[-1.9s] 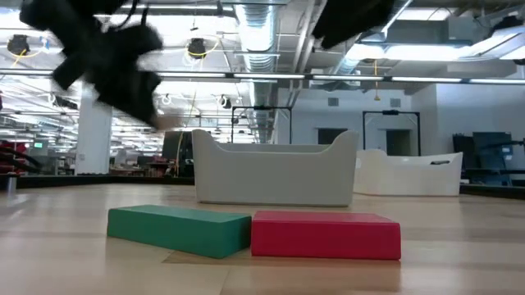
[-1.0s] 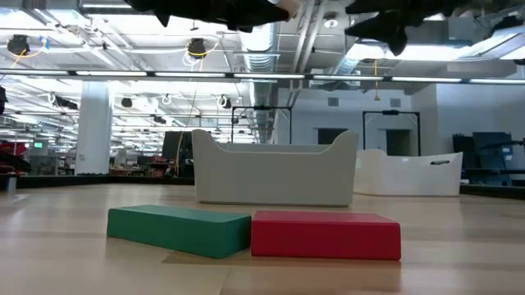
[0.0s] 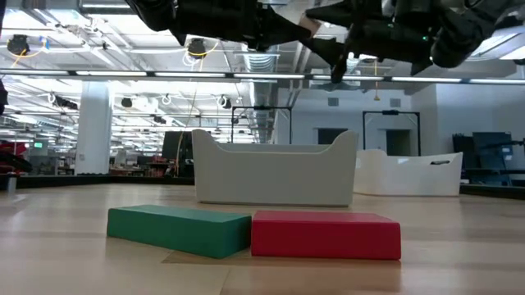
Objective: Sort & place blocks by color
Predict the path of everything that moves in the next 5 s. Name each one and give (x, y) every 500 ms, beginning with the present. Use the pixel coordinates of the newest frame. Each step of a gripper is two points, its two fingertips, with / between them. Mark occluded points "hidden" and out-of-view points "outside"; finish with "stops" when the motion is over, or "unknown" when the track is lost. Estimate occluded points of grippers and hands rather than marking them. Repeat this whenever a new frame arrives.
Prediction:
tan wooden block: (309, 25) (308, 31) (339, 97) hidden hidden hidden hidden hidden hidden hidden hidden
green block: (180, 229) (180, 229) (180, 229) (180, 229) (180, 229) (180, 229) (184, 228) (189, 227) (227, 179) (274, 120) hidden
robot's left gripper: (309, 34)/(309, 34) (306, 43)/(307, 41) (280, 61)/(284, 54) (274, 72)/(275, 64) (255, 84)/(242, 72) (241, 132)/(201, 113) (193, 227)/(122, 234) (179, 228)/(147, 240) (215, 100)/(208, 101) (260, 117)/(258, 118) (258, 106)/(254, 104)
robot's right gripper: (306, 15)/(299, 42) (301, 25)/(299, 32) (316, 88)/(318, 92) (381, 139)/(390, 143) (357, 117)/(369, 126) (340, 69)/(345, 83) (344, 52)/(347, 68) (334, 67)/(338, 81) (329, 61)/(333, 73) (326, 50)/(329, 64) (333, 17)/(333, 40)

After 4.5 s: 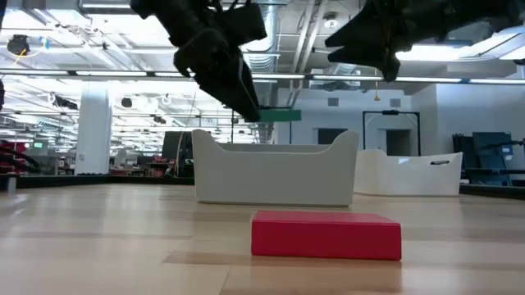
red block: (326, 235) (326, 235) (326, 235) (326, 235) (326, 235) (326, 235) (326, 235) (326, 235) (289, 225) (268, 169) (403, 14)
robot's left gripper: (260, 118)/(258, 119) (258, 99)/(254, 98) (270, 22)/(267, 15) outside (225, 25)/(223, 20) (215, 50)/(213, 46) (213, 51)/(211, 46) (212, 49)/(210, 45) (211, 51)/(208, 47) (209, 58)/(206, 54) (206, 41)/(203, 36)
robot's right gripper: (325, 46)/(329, 61) (335, 14)/(334, 38) (329, 9)/(328, 38) (305, 36)/(305, 63) (278, 60)/(278, 87) (291, 178)/(273, 191) (350, 192)/(318, 193) (359, 191)/(325, 198) (350, 268)/(317, 254) (328, 248)/(316, 243) (404, 16)/(401, 22)

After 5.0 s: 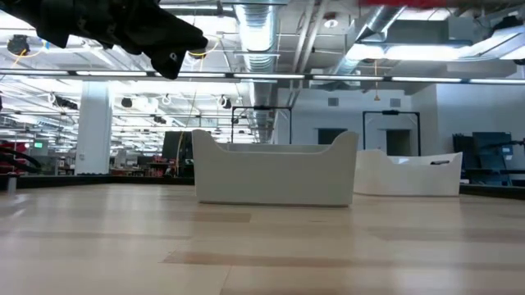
robot's left gripper: (207, 41)/(203, 36) (212, 44)/(210, 41) (211, 47)/(209, 42) (214, 44)/(212, 40) (205, 25)/(204, 22) (167, 33)/(166, 30) (144, 16)/(142, 12) (132, 26)/(129, 22) (136, 43)/(134, 39) (137, 46)/(134, 42) (119, 33)/(114, 28)
robot's right gripper: (419, 7)/(415, 13) outside outside (511, 1)/(476, 35) outside (384, 40)/(381, 45) (392, 49)/(389, 54) (399, 8)/(395, 14) (423, 6)/(418, 11) (408, 75)/(405, 79) (403, 86)/(401, 90)

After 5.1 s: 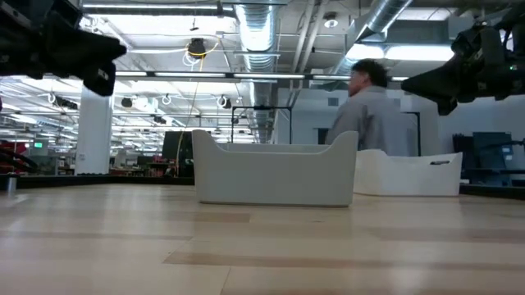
robot's left gripper: (123, 49)/(118, 45) (124, 62)/(120, 57) stops

